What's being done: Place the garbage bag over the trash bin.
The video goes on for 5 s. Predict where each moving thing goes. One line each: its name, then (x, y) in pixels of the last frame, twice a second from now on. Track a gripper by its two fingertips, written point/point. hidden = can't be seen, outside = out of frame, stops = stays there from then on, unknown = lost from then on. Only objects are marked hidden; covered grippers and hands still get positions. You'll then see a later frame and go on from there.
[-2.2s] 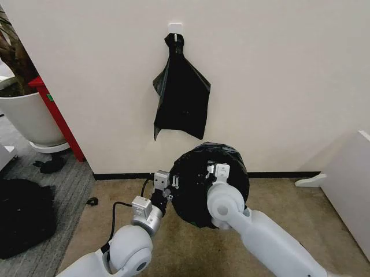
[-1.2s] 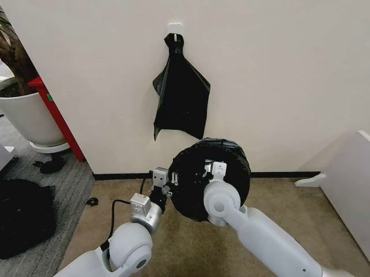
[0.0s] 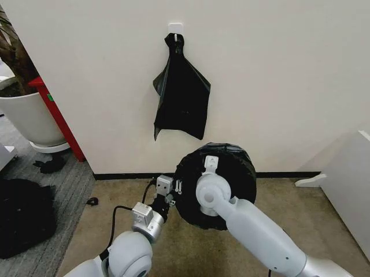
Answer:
pale green trash bin: (215, 187) (214, 186) (212, 186) (206, 184) (197, 181) (190, 178) (195, 182) (199, 182) (202, 181) (201, 178) (200, 177)
black garbage bag: (215, 186) (214, 185) (212, 185) (206, 182) (197, 180) (190, 177) (191, 178) (195, 177) (198, 176) stops
robot's left gripper: (184, 170)/(184, 171) (179, 160)/(179, 160) (179, 165)/(179, 165) (174, 169)/(174, 169) (166, 172)/(166, 172) (160, 176)/(160, 176) (163, 189)/(163, 189) (171, 191)/(171, 191) (174, 189)/(174, 189) (173, 188)/(173, 188) (173, 187)/(173, 186)
robot's right gripper: (194, 165)/(194, 165) (200, 172)/(200, 172) (201, 169)/(201, 169) (193, 172)/(193, 172) (189, 173)/(189, 173) (214, 159)/(213, 159) (232, 192)/(224, 191) (236, 203)/(222, 195) (241, 211)/(226, 204) (239, 206)/(222, 201) (241, 197)/(224, 186)

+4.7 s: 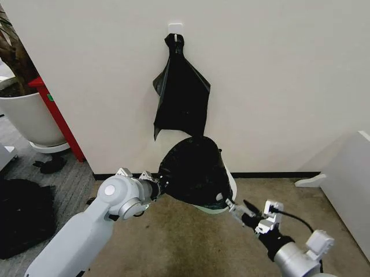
pale green trash bin: (199, 177) (201, 177) (202, 177) (202, 176) (201, 176) (197, 175) (195, 179) (200, 185) (206, 190) (206, 191) (198, 191)
black garbage bag: (195, 174) (198, 174) (200, 174) (202, 174) (201, 175) (197, 175) (195, 179) (199, 185) (206, 191) (206, 193) (198, 191)
robot's left gripper: (172, 186)/(172, 186) (174, 186)/(174, 186) (177, 184)/(177, 184) (176, 184)/(176, 184) (175, 181)/(175, 181) (173, 185)/(173, 185) (168, 181)/(168, 181) (174, 171)/(175, 171) (179, 168)/(179, 168) (181, 169)/(181, 169) (170, 181)/(170, 181)
robot's right gripper: (242, 198)/(225, 192) (236, 191)/(219, 181) (236, 188)/(219, 179) (239, 189)/(223, 179) (245, 195)/(227, 184) (236, 185)/(221, 175) (256, 157)/(242, 147) (253, 158)/(243, 157) (250, 166)/(240, 164) (252, 166)/(241, 163) (259, 156)/(250, 149)

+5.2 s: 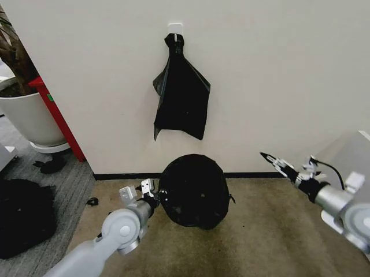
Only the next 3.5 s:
pale green trash bin: (194, 191) (211, 211) (213, 214) stops
black garbage bag: (194, 191) (211, 211) (213, 215) (211, 216) (212, 214) stops
robot's left gripper: (168, 189)/(169, 189) (183, 205)/(183, 205) (185, 208)/(185, 208) (181, 210)/(183, 210) (171, 211)/(184, 206) (163, 213)/(182, 205) (159, 189)/(179, 184) (124, 171)/(149, 179)
robot's right gripper: (276, 167)/(266, 157) (281, 190)/(270, 181) (281, 191)/(270, 182) (282, 189)/(271, 180) (281, 186)/(270, 177) (277, 185)/(266, 176) (277, 181)/(263, 174) (284, 185)/(260, 184)

